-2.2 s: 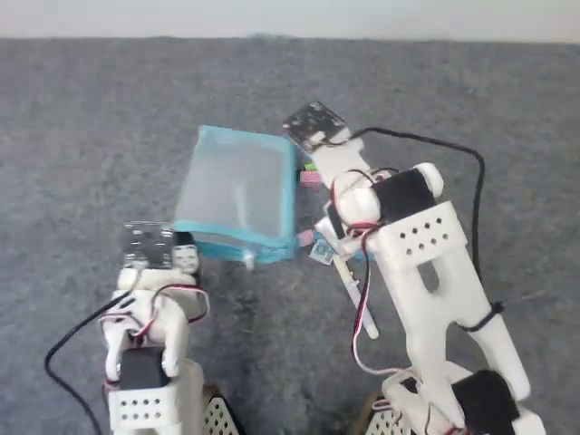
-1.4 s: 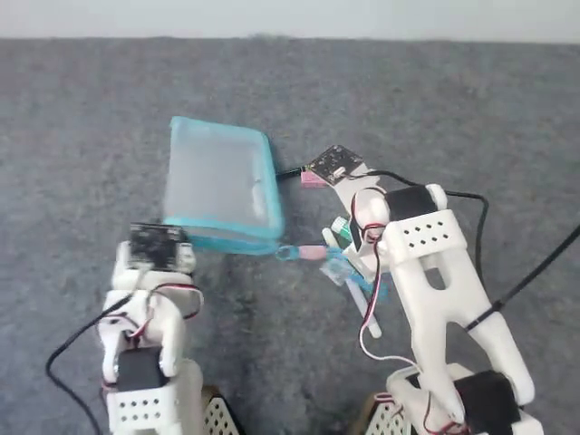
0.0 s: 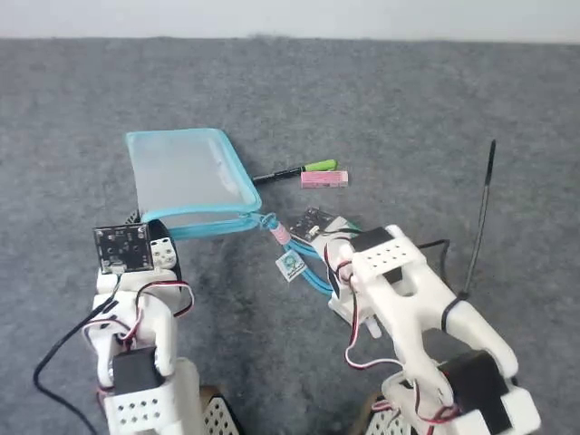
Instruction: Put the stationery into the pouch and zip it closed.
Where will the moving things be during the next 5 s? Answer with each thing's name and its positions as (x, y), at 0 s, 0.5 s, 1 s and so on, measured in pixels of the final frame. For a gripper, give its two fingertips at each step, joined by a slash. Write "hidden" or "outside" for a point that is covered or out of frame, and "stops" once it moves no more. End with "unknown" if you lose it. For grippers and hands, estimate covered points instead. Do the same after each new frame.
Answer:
blue-trimmed mesh zip pouch: (191, 183) (191, 183) (191, 183) (191, 183) (191, 183) (191, 183) (208, 182) (234, 181) stops
cream white pen: (351, 283) (359, 279) (416, 235) (391, 231) (372, 228) (371, 230) (360, 239) (333, 255) (305, 262) (292, 232) (301, 260)
pale blue pen: (224, 172) (224, 172) (224, 172) (224, 172) (224, 172) (224, 172) (240, 171) (265, 169) (266, 169) hidden (266, 169)
green and white glue stick: (365, 244) (360, 246) (423, 214) hidden hidden (427, 212) stops
left gripper: (139, 209)/(147, 214) (139, 209)/(147, 214) (139, 209)/(147, 214) (139, 209)/(147, 214) (139, 209)/(147, 214) (139, 209)/(147, 214) (157, 210)/(165, 215) (185, 211)/(192, 217) stops
right gripper: (344, 275)/(362, 263) (364, 265)/(381, 256) (421, 234)/(439, 227) (394, 236)/(414, 225) (371, 238)/(394, 224) (369, 242)/(388, 229) (362, 248)/(372, 241) (340, 268)/(349, 259) (315, 276)/(324, 266) (299, 245)/(308, 236) (309, 273)/(318, 263)

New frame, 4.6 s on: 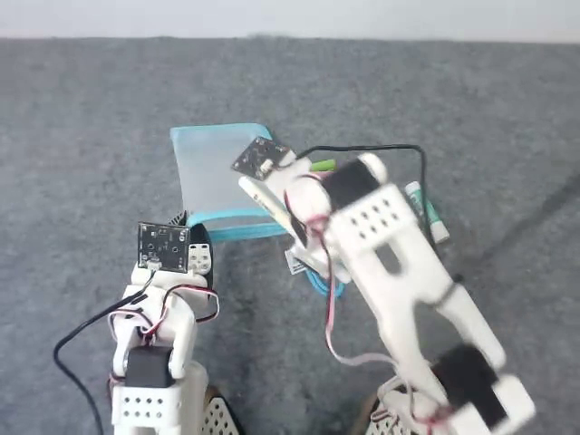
blue-trimmed mesh zip pouch: (235, 181) (235, 181) (235, 182) (218, 178) (227, 177) (232, 182) (230, 186) (216, 187) (200, 185) (205, 183) (206, 183)
cream white pen: (289, 226) (304, 268) (295, 253) (289, 223) (270, 198) (233, 183) (208, 175) (197, 176) (179, 175) stops
pale blue pen: hidden (266, 169) (266, 169) (254, 164) hidden hidden (240, 173) (230, 173) (212, 171) stops
pink eraser: (324, 179) (324, 179) hidden hidden hidden hidden hidden (324, 179) hidden hidden (355, 249)
black marker with green cap: (284, 174) (284, 174) hidden hidden hidden hidden (284, 174) (284, 174) (285, 176) (291, 188) (321, 227)
left gripper: (186, 211)/(193, 217) (186, 211)/(193, 217) (186, 211)/(193, 217) (195, 216)/(203, 221) (201, 216)/(208, 221) (185, 218)/(193, 222) (170, 219)/(177, 223) (154, 219)/(162, 222) (138, 216)/(146, 220) (145, 214)/(153, 219) (146, 214)/(154, 218)
right gripper: (295, 239)/(304, 230) (313, 281)/(321, 271) (295, 260)/(304, 251) (283, 225)/(291, 216) (271, 204)/(280, 194) (293, 201)/(306, 189) (327, 193)/(343, 182) (354, 179)/(372, 169) (300, 175)/(318, 165) (298, 186)/(316, 176) (353, 217)/(370, 211)

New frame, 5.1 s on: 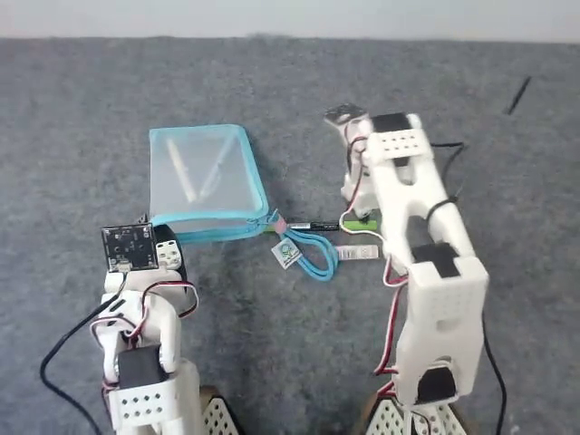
blue-trimmed mesh zip pouch: (206, 183) (206, 183) (208, 182) (210, 182) (211, 181) (211, 181) (211, 181) (211, 181) (211, 181) (219, 182) (238, 183)
cream white pen: (182, 173) (182, 173) (184, 173) (186, 172) (187, 172) (187, 172) (187, 172) (187, 172) (187, 172) (194, 172) (213, 172)
pale blue pen: (216, 169) (216, 169) (217, 169) (218, 169) (218, 169) (218, 169) (218, 169) (218, 169) (218, 169) (226, 168) (245, 168)
pink eraser: (356, 252) (354, 249) hidden hidden hidden (349, 251) (349, 251) hidden (353, 243) (345, 233) (305, 238)
left gripper: (146, 214)/(154, 218) (146, 214)/(154, 218) (149, 213)/(157, 218) (152, 212)/(160, 217) (154, 212)/(162, 217) (154, 212)/(162, 217) (154, 212)/(162, 217) (154, 212)/(162, 217) (154, 212)/(162, 217) (163, 212)/(171, 217) (186, 213)/(193, 219)
right gripper: (361, 219)/(377, 214) (382, 219)/(399, 212) (370, 236)/(385, 225) (358, 253)/(371, 238) (355, 262)/(369, 246) (359, 260)/(377, 245) (343, 258)/(364, 243) (342, 263)/(361, 249) (351, 257)/(366, 246) (347, 251)/(361, 240) (311, 255)/(323, 243)

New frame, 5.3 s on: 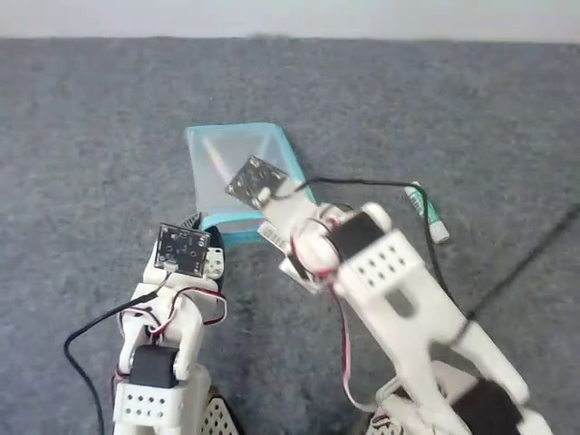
pink eraser: (281, 241) (289, 221) hidden (263, 177) (263, 175) (264, 173) (265, 171) (267, 168) (269, 165) (271, 161) (272, 158)
black marker with green cap: hidden hidden (321, 227) (322, 224) (324, 223) hidden hidden (324, 222) (327, 227) (358, 227) (395, 225)
left gripper: (199, 213)/(207, 219) (217, 217)/(224, 223) (222, 218)/(229, 226) (207, 217)/(214, 223) (195, 216)/(202, 222) stops
right gripper: (289, 257)/(300, 245) (286, 227)/(297, 216) (274, 208)/(285, 197) (283, 199)/(299, 186) (321, 229)/(337, 215) (344, 247)/(356, 231) (351, 244)/(357, 224) (358, 237)/(362, 216) (363, 240)/(366, 225) (387, 252)/(394, 240) (417, 265)/(427, 255)

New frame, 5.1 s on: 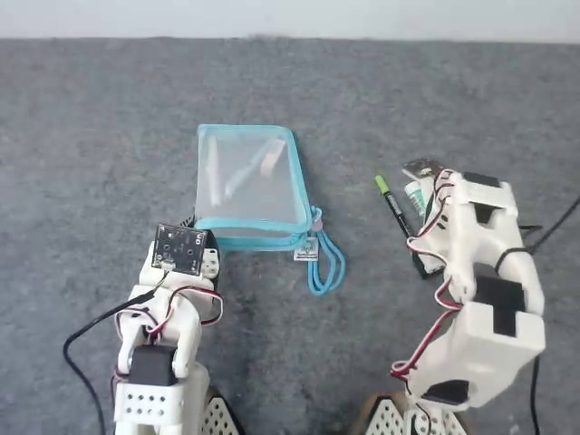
blue-trimmed mesh zip pouch: (251, 187) (251, 187) (251, 187) (251, 187) (251, 187) (251, 187) (250, 186) (248, 184) (253, 183) (267, 188) (264, 190)
cream white pen: (213, 174) (213, 174) (213, 174) (213, 174) (213, 174) (213, 174) (212, 174) (209, 174) (212, 176) (228, 178) (227, 177)
black marker with green cap: (402, 225) (400, 225) (393, 224) (368, 234) (334, 252) (299, 270) (305, 255) (301, 230) (308, 217) (304, 213) hidden
left gripper: (194, 216)/(201, 222) (194, 216)/(201, 222) (194, 216)/(201, 222) (194, 216)/(201, 222) (194, 216)/(201, 222) (194, 216)/(201, 222) (194, 216)/(202, 222) (200, 216)/(207, 222) (214, 219)/(221, 225) (227, 224)/(233, 231) (219, 223)/(226, 229)
right gripper: (423, 267)/(434, 258) (401, 256)/(421, 244) (392, 242)/(407, 234) (374, 251)/(384, 245) (348, 273)/(357, 265) (322, 295)/(329, 285) (317, 273)/(325, 264) (314, 247)/(322, 238) (319, 233)/(327, 224) (309, 227)/(318, 217) (290, 229)/(306, 214)

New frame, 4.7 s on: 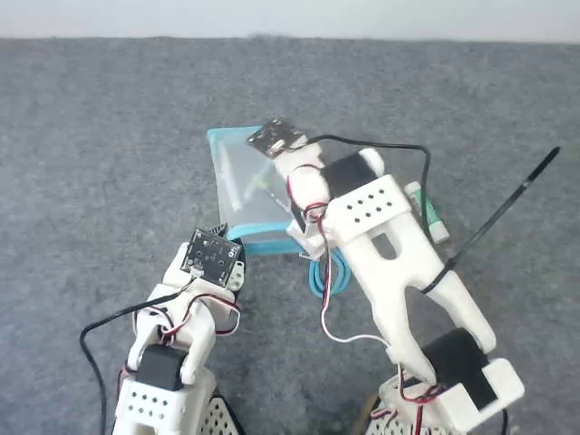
cream white pen: (229, 178) (225, 177) (222, 177) (221, 175) (218, 173) (220, 176) (242, 179) (249, 179) stops
pale blue pen: (259, 173) (257, 173) (256, 172) (256, 171) (254, 169) (257, 171) (274, 175) (281, 178) stops
pink eraser: hidden hidden (283, 157) (283, 157) (279, 156) (280, 156) (297, 161) (302, 163) stops
black marker with green cap: (295, 216) hidden (278, 207) (271, 207) (266, 205) (271, 205) (287, 206) (293, 208) (295, 207) stops
left gripper: (227, 224)/(233, 231) (215, 222)/(222, 228) (208, 222)/(216, 228) (208, 222)/(216, 228) (208, 222)/(216, 228) (207, 223)/(214, 230) (219, 230)/(226, 236) (226, 232)/(233, 239) (224, 229)/(231, 235) (222, 225)/(229, 231) (221, 223)/(228, 229)
right gripper: (295, 227)/(311, 214) (286, 230)/(303, 214) (295, 260)/(310, 244) (275, 258)/(286, 245) (262, 252)/(272, 242) (273, 259)/(281, 249) (296, 263)/(304, 254) (305, 262)/(314, 253) (348, 247)/(361, 237) (390, 232)/(408, 220) (419, 233)/(441, 219)

